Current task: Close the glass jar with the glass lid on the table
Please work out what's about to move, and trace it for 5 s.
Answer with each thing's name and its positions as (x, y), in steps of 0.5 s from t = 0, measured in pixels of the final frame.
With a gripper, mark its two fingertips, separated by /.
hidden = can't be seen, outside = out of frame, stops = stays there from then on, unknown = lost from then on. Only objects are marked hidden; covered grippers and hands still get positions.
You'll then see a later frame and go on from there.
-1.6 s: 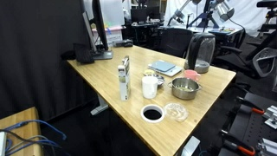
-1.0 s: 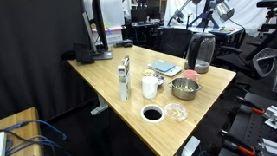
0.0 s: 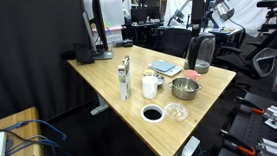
gripper: (196, 33)/(195, 36) (196, 33)/(195, 37) (199, 61)/(206, 66) (199, 71)/(209, 77) (193, 77)/(201, 84) (179, 95)/(181, 106) (177, 95)/(179, 106) (176, 98)/(176, 110) (177, 99)/(176, 111) (177, 105)/(177, 114) (175, 106)/(175, 111)

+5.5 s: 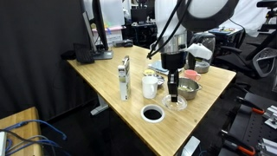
clear glass lid: (174, 102) (166, 82) (158, 62) (154, 53) (153, 52) (150, 52) (147, 53) (146, 54) stops
gripper: (174, 97)/(174, 101) (177, 74)/(177, 78) (158, 49)/(156, 51) (156, 49)/(154, 51) (155, 49)/(153, 51) (151, 49)/(148, 51) (149, 50)/(145, 52) (149, 51)/(146, 53) (147, 54)/(144, 55) (145, 54)/(142, 55) (148, 54)/(145, 54)

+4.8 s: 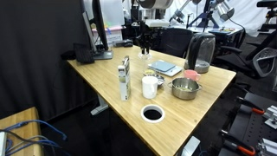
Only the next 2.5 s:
gripper: (147, 53)/(144, 54) (149, 55)/(145, 56) (149, 57)/(145, 57) (150, 57)/(146, 58) (152, 58)/(143, 60) (153, 46)/(142, 47)

